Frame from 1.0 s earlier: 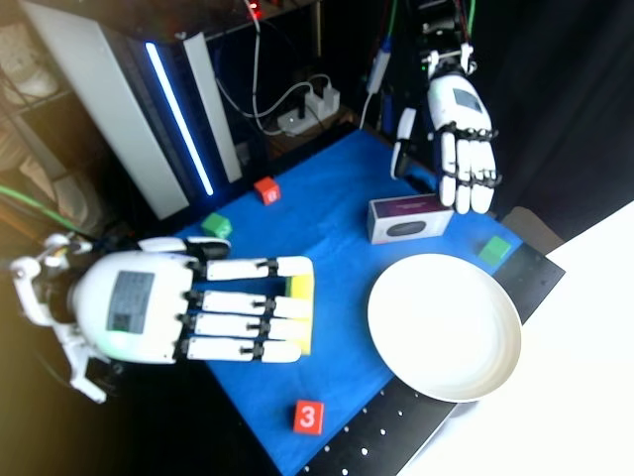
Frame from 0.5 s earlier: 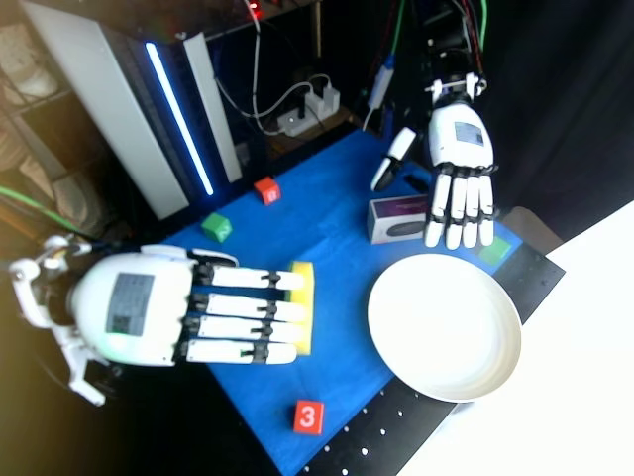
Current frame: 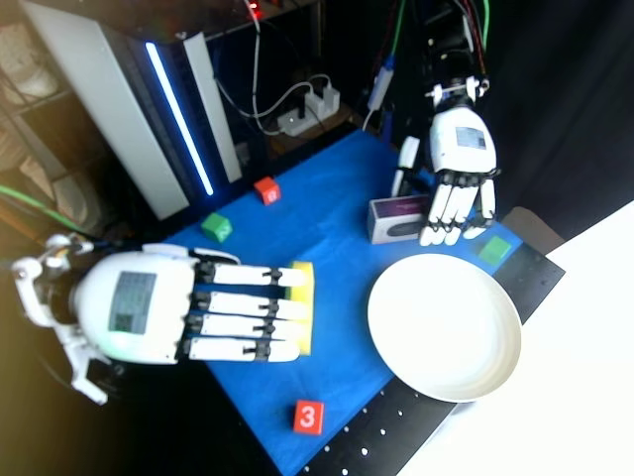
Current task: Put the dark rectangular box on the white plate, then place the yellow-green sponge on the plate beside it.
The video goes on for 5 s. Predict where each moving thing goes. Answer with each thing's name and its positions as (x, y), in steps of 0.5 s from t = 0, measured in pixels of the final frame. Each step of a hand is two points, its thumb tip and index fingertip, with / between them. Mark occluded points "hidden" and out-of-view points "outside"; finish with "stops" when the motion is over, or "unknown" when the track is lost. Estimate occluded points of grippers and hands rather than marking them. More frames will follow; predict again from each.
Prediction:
dark purple and white rectangular box: (409, 218) (421, 205) (462, 231) (488, 289) (479, 318) (454, 312) (449, 310) stops
yellow-green sponge: (299, 308) (299, 308) (299, 308) (299, 308) (299, 308) (299, 308) (299, 308) (299, 308) (338, 296) (386, 281) (434, 266)
left robot hand: (239, 264)/(306, 278) (239, 264)/(305, 280) (245, 266)/(311, 284) (256, 265)/(323, 280) (262, 260)/(329, 276) (259, 261)/(329, 273) (264, 270)/(343, 276) (274, 279)/(355, 285) (314, 271)/(390, 276) (361, 260)/(431, 262) (408, 248)/(473, 248)
right robot hand: (395, 196)/(424, 243) (408, 185)/(422, 219) (446, 209)/(475, 248) (465, 268)/(511, 312) (453, 267)/(534, 325) (424, 215)/(498, 261) (393, 165)/(452, 192) (379, 146)/(444, 158) stops

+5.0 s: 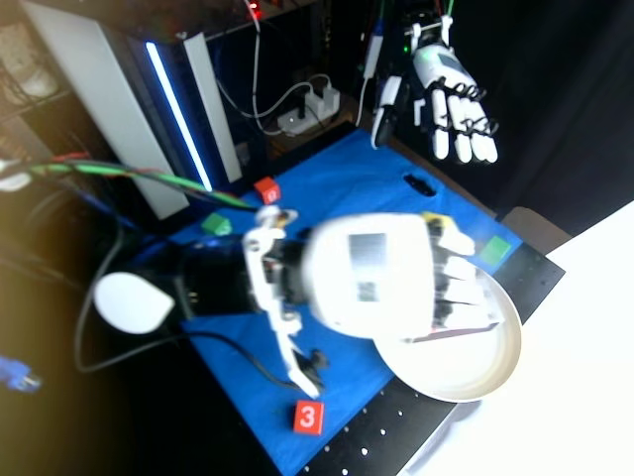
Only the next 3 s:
yellow-green sponge: (434, 266) (466, 301) hidden (462, 305) stops
left robot hand: (408, 248)/(473, 248) (444, 279)/(506, 289) (441, 272)/(546, 279) (433, 266)/(558, 275) (377, 251)/(479, 267) (293, 229)/(354, 253) (208, 207)/(228, 239)
right robot hand: (374, 147)/(441, 158) (372, 150)/(437, 161) (370, 150)/(436, 162) (367, 150)/(434, 163) (365, 139)/(437, 146) (364, 121)/(444, 115) (362, 104)/(450, 85)

